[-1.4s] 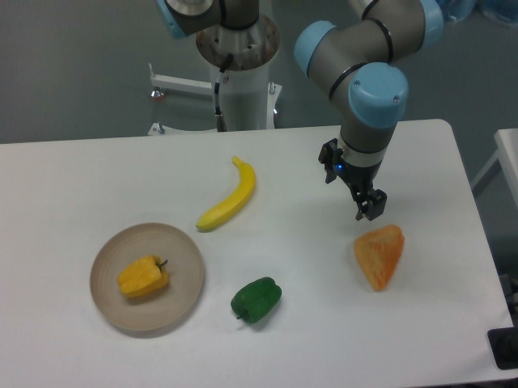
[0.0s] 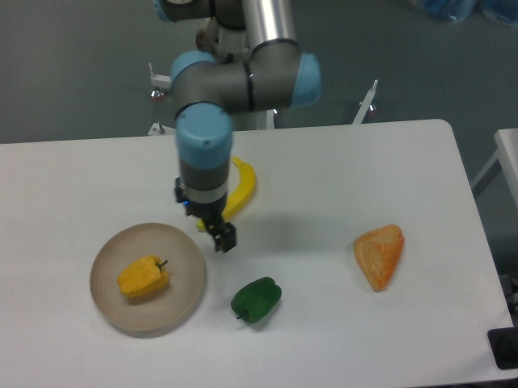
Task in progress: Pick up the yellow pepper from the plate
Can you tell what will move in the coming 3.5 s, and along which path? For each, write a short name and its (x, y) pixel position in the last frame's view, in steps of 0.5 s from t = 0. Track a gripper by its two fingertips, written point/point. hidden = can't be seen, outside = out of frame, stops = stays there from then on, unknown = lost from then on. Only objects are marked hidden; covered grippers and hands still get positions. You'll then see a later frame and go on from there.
yellow pepper: (143, 276) (143, 276) (143, 276) (170, 264) (229, 237) (288, 209) (329, 193) (355, 186)
robot gripper: (219, 250)/(189, 214) (195, 269)/(167, 234) (172, 288)/(144, 253) (186, 285)/(159, 251) (246, 253)/(221, 222) (305, 222)/(282, 194) (347, 205)/(326, 178) (372, 199)/(354, 171)

